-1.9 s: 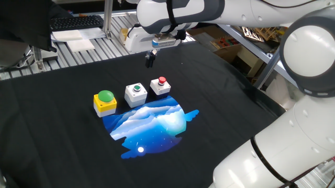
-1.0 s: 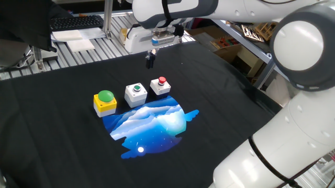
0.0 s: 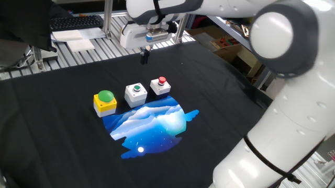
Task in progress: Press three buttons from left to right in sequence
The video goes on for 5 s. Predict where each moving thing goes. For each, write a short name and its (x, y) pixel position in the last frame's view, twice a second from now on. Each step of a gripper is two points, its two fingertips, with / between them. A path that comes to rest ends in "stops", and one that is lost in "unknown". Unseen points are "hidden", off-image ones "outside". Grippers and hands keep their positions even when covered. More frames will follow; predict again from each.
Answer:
gripper: (143, 63)/(143, 63) (145, 62)/(145, 62) (152, 63)/(152, 63) (158, 66)/(158, 66) (156, 73)/(156, 73) (155, 70)/(155, 70) (154, 63)/(154, 63) (148, 61)/(148, 61) (140, 63)/(140, 63) (142, 63)/(142, 63) (153, 66)/(153, 66)

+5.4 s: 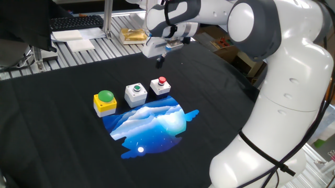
gripper: (158, 68)/(158, 68) (153, 66)/(153, 66) (153, 66)/(153, 66) (153, 66)/(153, 66) (154, 67)/(154, 67) (162, 67)/(162, 67) (166, 73)/(166, 73) (168, 78)/(168, 78) (164, 74)/(164, 74) (162, 76)/(162, 76) (162, 77)/(162, 77)

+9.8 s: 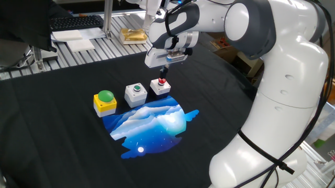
gripper: (162, 80)/(162, 80) (162, 74)/(162, 74) (157, 73)/(157, 73) (152, 78)/(152, 78) (151, 79)/(151, 79) (150, 79)/(150, 79) (151, 79)/(151, 79) (151, 79)/(151, 79) (150, 79)/(150, 79) (147, 80)/(147, 80) (146, 79)/(146, 79)

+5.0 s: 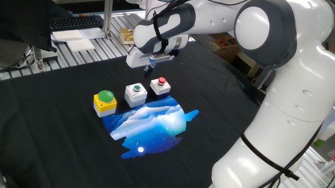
gripper: (146, 79)/(146, 79) (146, 79)/(146, 79) (146, 79)/(146, 79) (155, 76)/(138, 80) (152, 79)/(135, 81) (148, 80)/(130, 83) (144, 83)/(126, 86) (140, 85)/(122, 89) stops

